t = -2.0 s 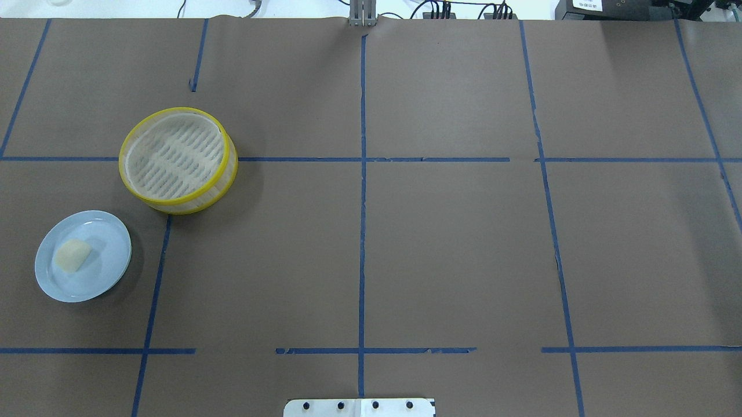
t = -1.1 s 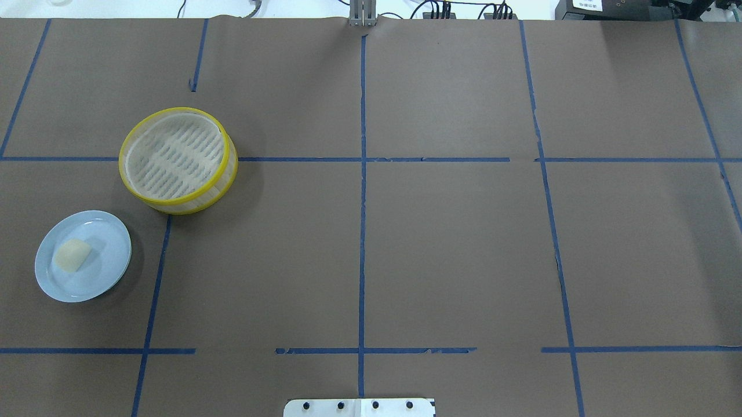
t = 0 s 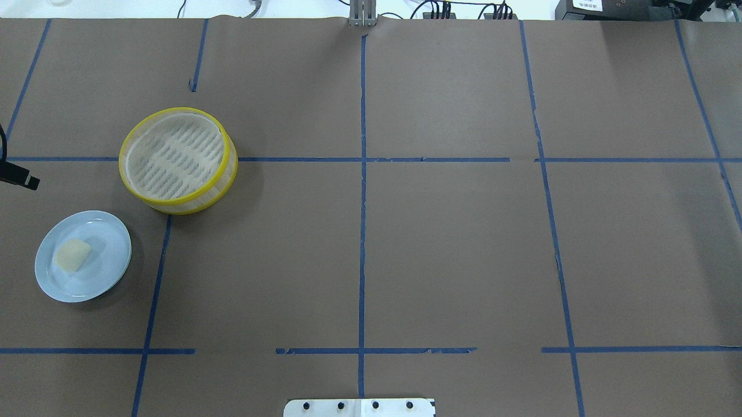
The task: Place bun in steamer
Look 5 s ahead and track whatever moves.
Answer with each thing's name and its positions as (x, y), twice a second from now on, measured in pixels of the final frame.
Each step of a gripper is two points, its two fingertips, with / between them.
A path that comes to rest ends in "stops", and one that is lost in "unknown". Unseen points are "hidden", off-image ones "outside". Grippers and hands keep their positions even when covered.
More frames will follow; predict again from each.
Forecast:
white bun: (73, 255) (73, 255) (73, 255) (73, 255) (73, 255) (73, 255) (73, 255) (89, 235) (114, 206) (141, 174) (164, 150)
robot's left gripper: outside/(35, 185) (33, 205)/(74, 217) (49, 226)/(88, 241) (53, 239)/(91, 254) (56, 251)/(89, 264) (62, 256)/(86, 265) (73, 258)/(80, 261) (82, 244)/(88, 246) (136, 200)/(143, 200) (148, 164)/(157, 163) (165, 156)/(174, 156)

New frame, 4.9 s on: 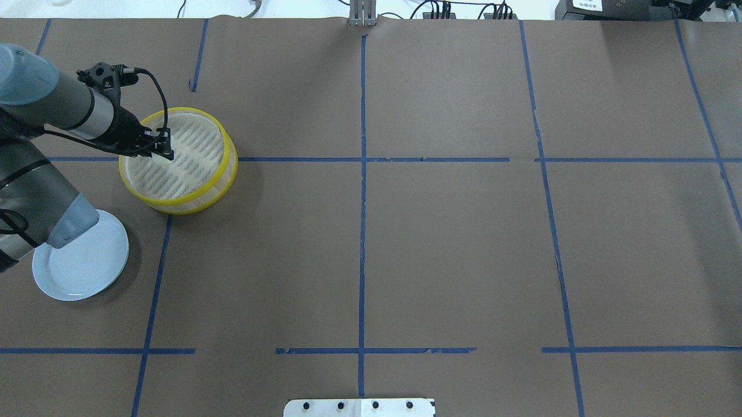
white bun: (162, 148) (172, 156) stops
robot's left gripper: (161, 156)/(170, 155) (170, 162)/(180, 161) (172, 166)/(184, 166) (169, 166)/(184, 164) (167, 165)/(186, 163) (165, 164)/(188, 162) (122, 130)/(163, 128) (12, 112)/(56, 117) outside outside outside

